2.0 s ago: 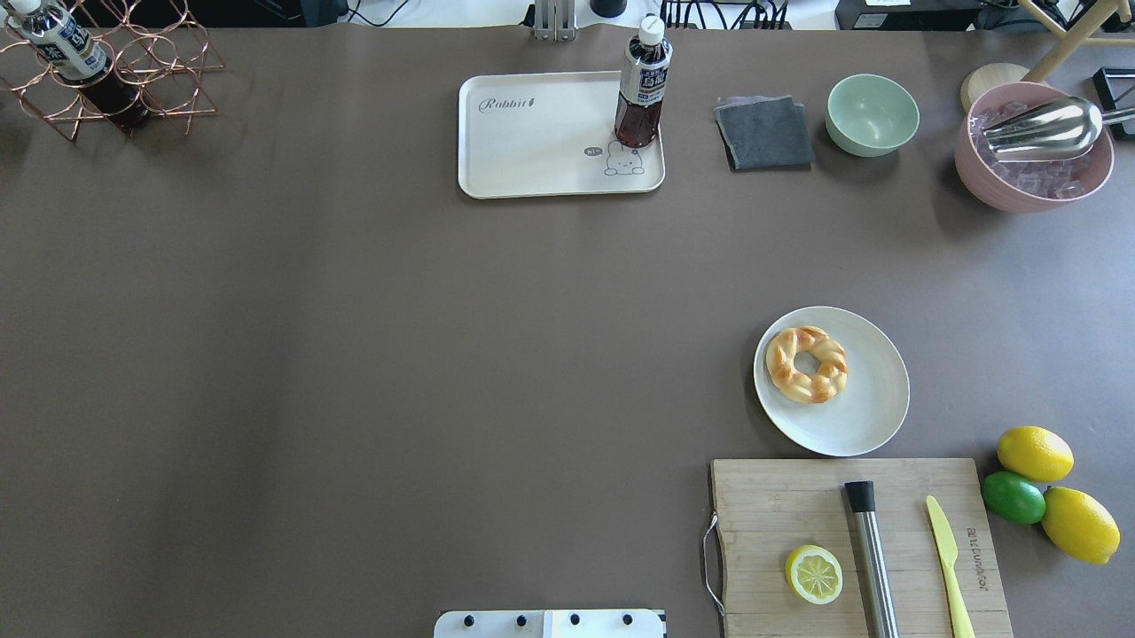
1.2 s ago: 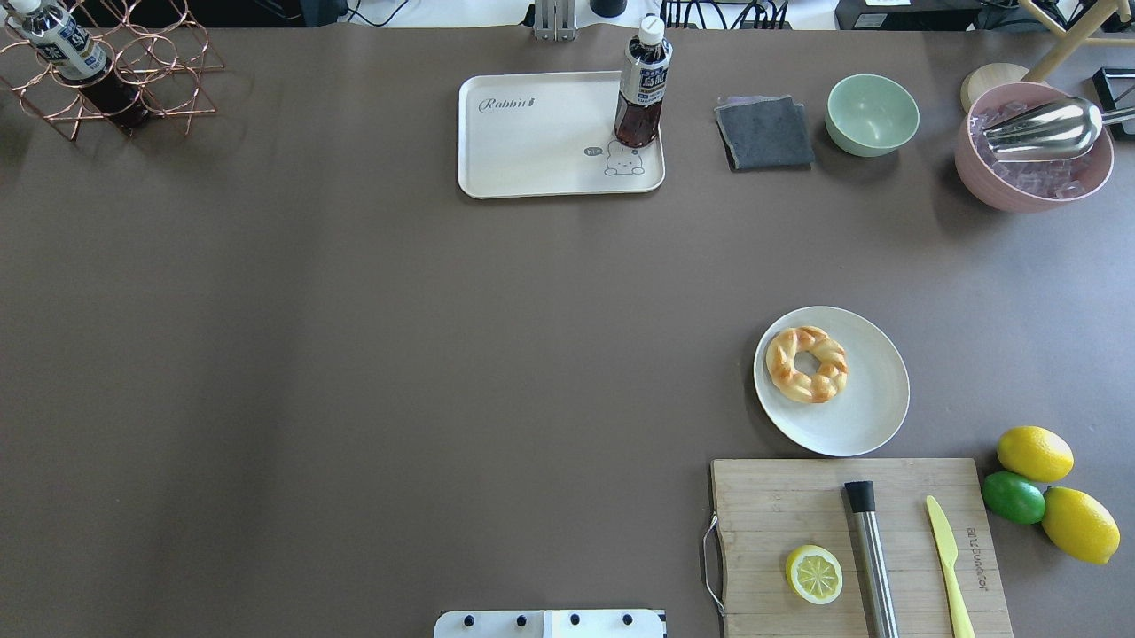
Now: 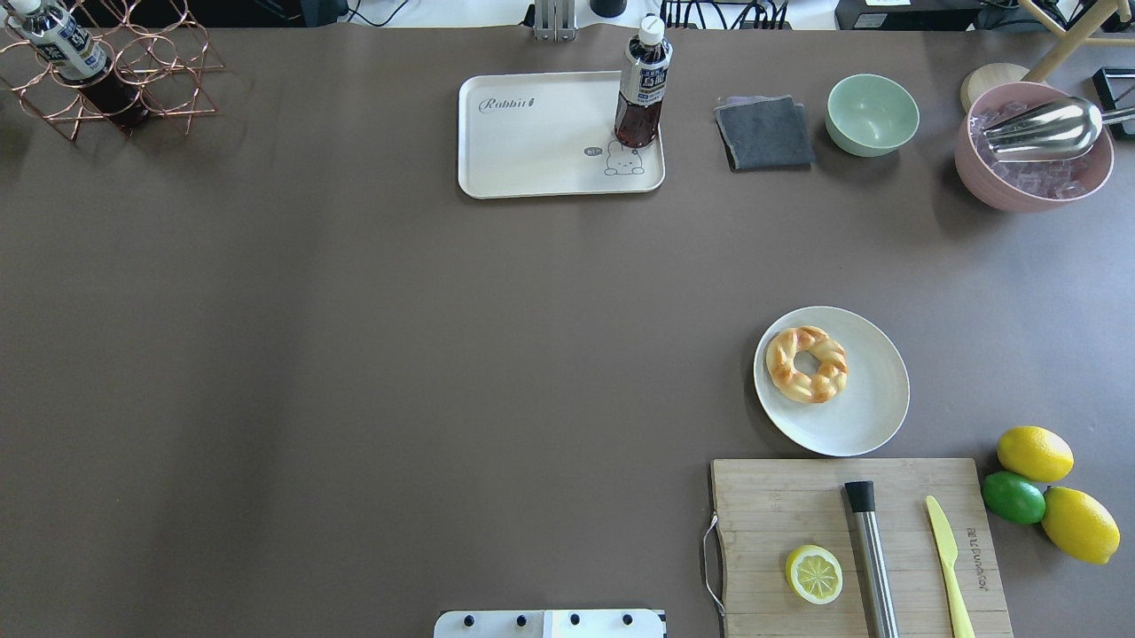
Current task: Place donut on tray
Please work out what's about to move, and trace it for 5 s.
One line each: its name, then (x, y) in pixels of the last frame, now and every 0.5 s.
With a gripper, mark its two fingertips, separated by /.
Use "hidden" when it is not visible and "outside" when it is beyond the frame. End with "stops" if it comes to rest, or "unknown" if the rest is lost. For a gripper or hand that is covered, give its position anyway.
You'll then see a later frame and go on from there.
white round plate: (832, 381) (832, 381) (832, 381) (832, 381) (832, 381) (832, 381) (832, 381) (832, 381) (832, 388) (847, 370) (817, 326)
golden twisted donut: (807, 363) (807, 363) (807, 363) (807, 363) (807, 363) (807, 363) (807, 363) (807, 364) (807, 372) (821, 354) (792, 310)
robot's right gripper: outside outside (1056, 211)/(1116, 210) (939, 273)/(993, 267) (876, 320)/(927, 316) (869, 353)/(918, 350) (869, 360)/(907, 358) (870, 370)/(896, 367) (897, 381)/(899, 381) (911, 353)/(912, 353) (850, 280)/(851, 281)

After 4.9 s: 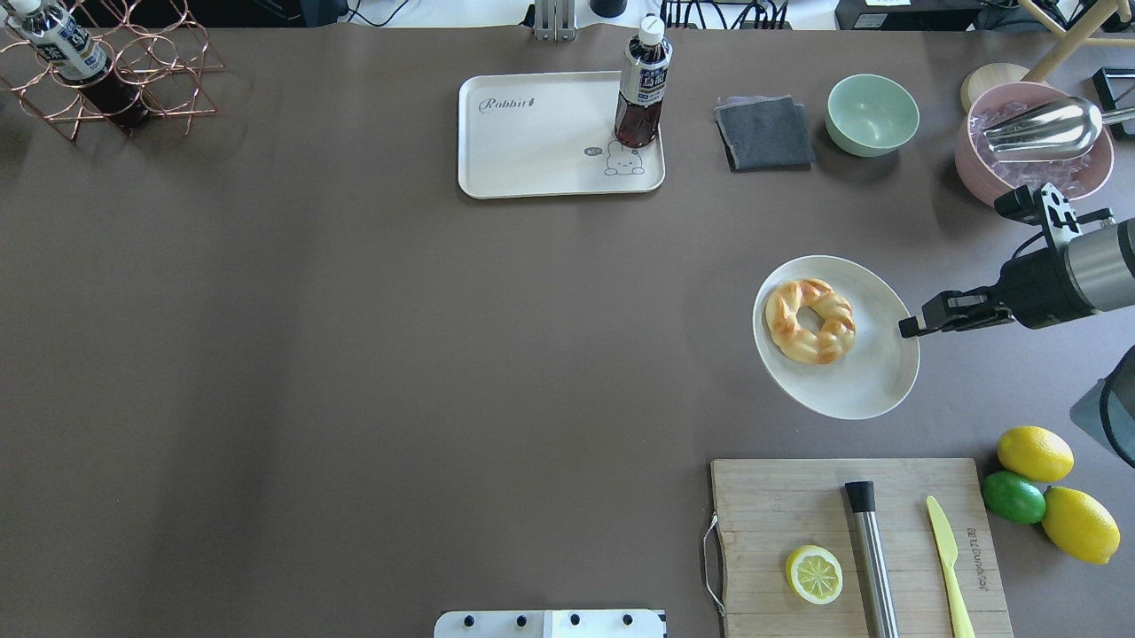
white round plate: (837, 337) (689, 254) (587, 250) (494, 252) (483, 250) (470, 237) (462, 209) stops
golden twisted donut: (811, 321) (671, 238) (573, 232) (484, 232) (474, 230) (461, 215) (455, 188) stops
robot's left gripper: outside outside outside (134, 158)/(189, 123) (274, 179)/(330, 145) (319, 199)/(375, 169) (346, 222)/(402, 195) (377, 227)/(406, 214) (387, 222)/(393, 219) stops
robot's right gripper: (861, 288)/(863, 288) (744, 250)/(746, 250) (636, 252)/(638, 253) (582, 261)/(584, 261) (563, 255)/(565, 255) (554, 238)/(557, 238) (555, 219)/(557, 220) (558, 216)/(560, 216) (557, 216)/(559, 217) (554, 219)/(556, 220) (535, 203)/(583, 219)

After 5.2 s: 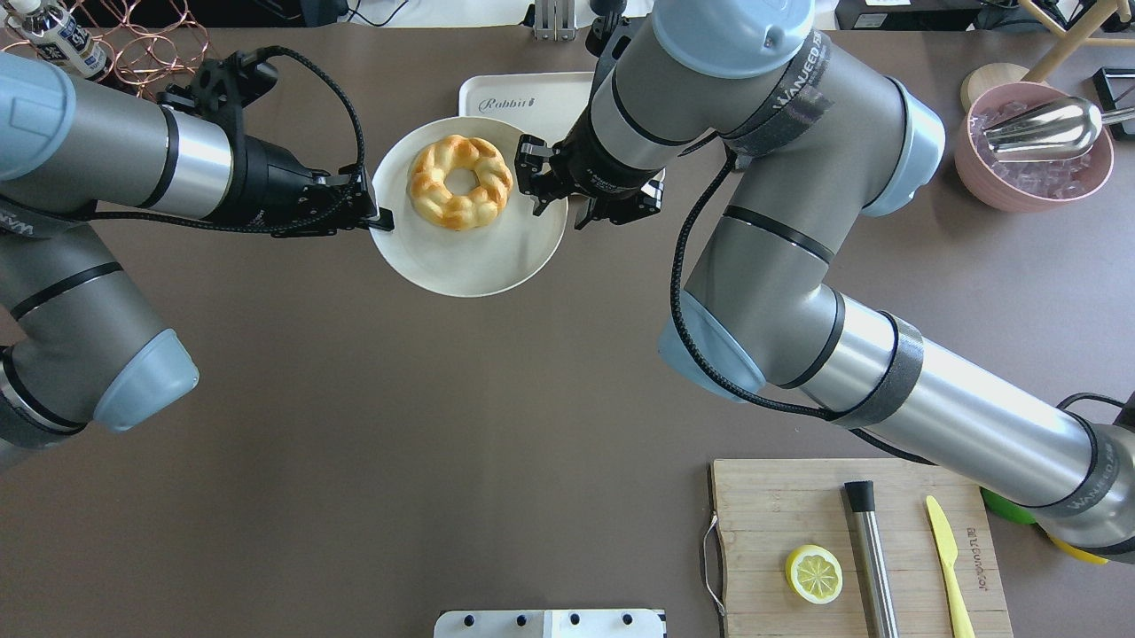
white round plate: (470, 207) (441, 197) (377, 168) (306, 109) (342, 68) (427, 66) (504, 78) (520, 100) (529, 109) (537, 118) (543, 124)
golden twisted donut: (461, 183) (435, 176) (376, 149) (309, 93) (340, 54) (417, 52) (490, 64) (508, 91) (516, 101) (525, 111) (530, 117)
robot's left gripper: (388, 228)/(391, 226) (377, 233)/(380, 232) (275, 172)/(278, 171) (213, 128)/(217, 126) (254, 85)/(258, 82) (359, 96)/(362, 94) (456, 123)/(458, 120) (481, 151)/(482, 148) (490, 158)/(491, 155) (483, 173)/(508, 139) (461, 159)/(497, 109)
robot's right gripper: (530, 185)/(602, 211) (534, 127)/(615, 165) (578, 92)/(657, 132) (690, 82)/(766, 107) (869, 78)/(947, 78) (984, 102)/(1064, 91) (1018, 128)/(1096, 122) (1030, 135)/(1106, 132) stops

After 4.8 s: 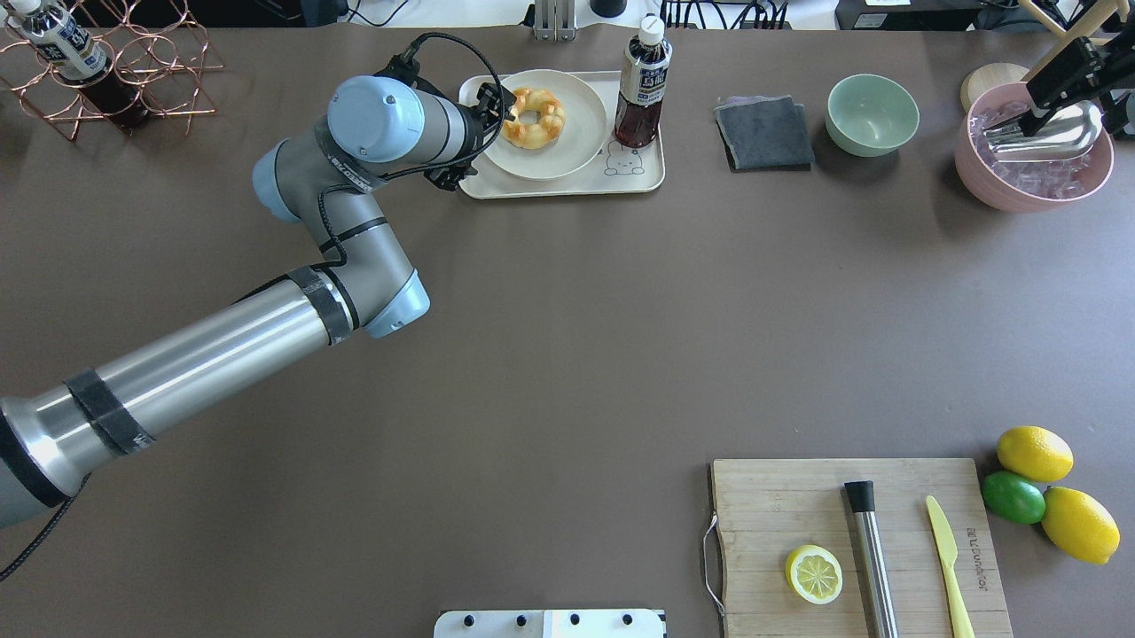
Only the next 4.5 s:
robot's left gripper: (473, 169)/(508, 120) (408, 156)/(453, 107) (223, 146)/(292, 115) outside/(41, 143) outside outside outside outside outside outside
robot's right gripper: (1027, 131)/(1103, 128) (1041, 145)/(1118, 142) outside outside outside outside outside outside stops

